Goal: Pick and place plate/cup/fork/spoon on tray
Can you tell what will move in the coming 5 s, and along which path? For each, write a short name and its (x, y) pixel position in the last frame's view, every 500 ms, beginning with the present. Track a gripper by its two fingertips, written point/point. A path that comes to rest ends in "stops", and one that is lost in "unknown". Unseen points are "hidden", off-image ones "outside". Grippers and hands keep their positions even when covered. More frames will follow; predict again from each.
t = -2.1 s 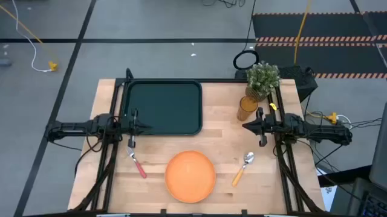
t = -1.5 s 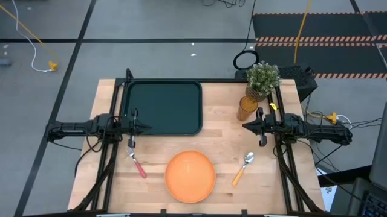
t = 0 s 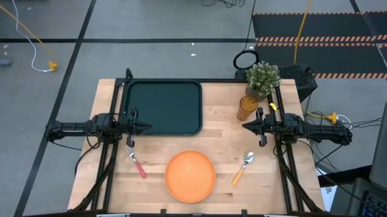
robot's left gripper: (152, 127)/(151, 127) (136, 116)/(136, 117) (116, 102)/(116, 103) (126, 96)/(126, 97) (152, 107)/(152, 108) (162, 112)/(162, 113) (170, 116)/(170, 117) (171, 117)/(171, 117) stops
robot's right gripper: (242, 127)/(242, 127) (242, 127)/(242, 127) (242, 125)/(242, 125) (251, 118)/(251, 118) (258, 106)/(258, 106) (254, 94)/(254, 94) (242, 104)/(242, 104) (245, 114)/(247, 108) (248, 114)/(249, 107) (251, 115)/(252, 111) (246, 110)/(246, 110)

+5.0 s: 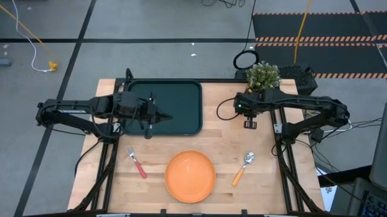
amber plastic cup: (244, 103) (229, 88) (206, 75) (192, 73) (190, 78) (193, 83) (194, 86) (193, 86) (191, 87) stops
robot's right gripper: (246, 110)/(246, 110) (234, 95)/(234, 95) (212, 84)/(212, 84) (198, 78)/(198, 78) (196, 85)/(196, 85) (199, 89)/(199, 89) (200, 89)/(200, 89) (197, 88)/(197, 86) (195, 89)/(195, 84) (191, 87)/(192, 80) (183, 106)/(183, 99)

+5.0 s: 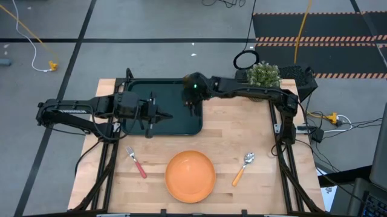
robot's left gripper: (173, 117)/(173, 117) (173, 117)/(173, 117) (173, 117)/(173, 117) (173, 117)/(173, 117) (173, 117)/(173, 117) (173, 119)/(173, 119) (179, 134)/(179, 135) (174, 158)/(173, 161) (169, 170)/(164, 176) (168, 174)/(162, 176) (168, 175)/(165, 176)
robot's right gripper: (183, 106)/(183, 99) (186, 109)/(186, 105) (186, 99)/(186, 99) (190, 93)/(190, 93) (192, 88)/(192, 88) (193, 87)/(193, 87) (202, 97)/(202, 97) (216, 96)/(216, 96) (219, 105)/(219, 105) (218, 110)/(218, 110) (218, 110)/(218, 110)

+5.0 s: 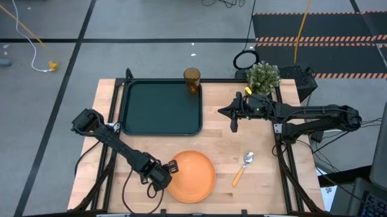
orange plate: (190, 177) (195, 165) (191, 147) (182, 123) (169, 110) (166, 105) (171, 105) stops
robot's left gripper: (168, 175)/(165, 176) (172, 169)/(172, 169) (174, 164)/(174, 165) (167, 143)/(167, 143) (163, 130)/(163, 130) (163, 125)/(163, 125) (167, 124)/(167, 124) (170, 122)/(170, 123) (166, 120)/(166, 122) (159, 125)/(160, 126) (144, 130)/(145, 130)
robot's right gripper: (218, 110)/(218, 110) (218, 110)/(218, 110) (218, 110)/(218, 110) (218, 110)/(218, 110) (218, 111)/(218, 111) (218, 111)/(218, 111) (218, 111)/(218, 111) (218, 111)/(218, 111) (218, 111)/(218, 111) (219, 108)/(219, 108) (220, 103)/(220, 103)

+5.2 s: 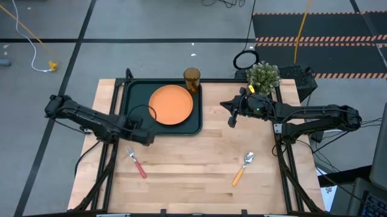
fork with pink handle: (137, 162) hidden hidden hidden hidden hidden (132, 163) hidden hidden hidden (138, 128)
robot's left gripper: (141, 135)/(143, 135) (137, 155)/(138, 155) (137, 165)/(141, 165) (130, 162)/(138, 161) (135, 162)/(140, 162) (135, 160)/(140, 160) (136, 160)/(139, 160) (137, 159)/(139, 160) (141, 155)/(143, 156) (143, 144)/(144, 144) (142, 123)/(144, 124)
robot's right gripper: (220, 103)/(220, 103) (219, 104)/(219, 104) (219, 111)/(219, 111) (218, 118)/(218, 118) stops

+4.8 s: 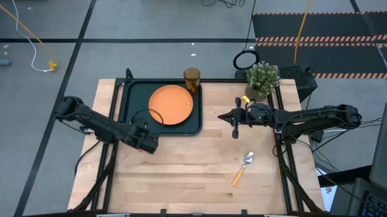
fork with pink handle: (137, 135) (140, 117) (142, 109) (143, 106) (144, 104) stops
robot's left gripper: (143, 132)/(144, 132) (142, 114)/(143, 114) (143, 108)/(144, 108) (143, 105)/(144, 105) (144, 102)/(146, 102) (147, 103)/(148, 103) (146, 103)/(149, 103) (146, 100)/(150, 100) (138, 98)/(143, 98) (139, 97)/(144, 98) (141, 100)/(144, 101)

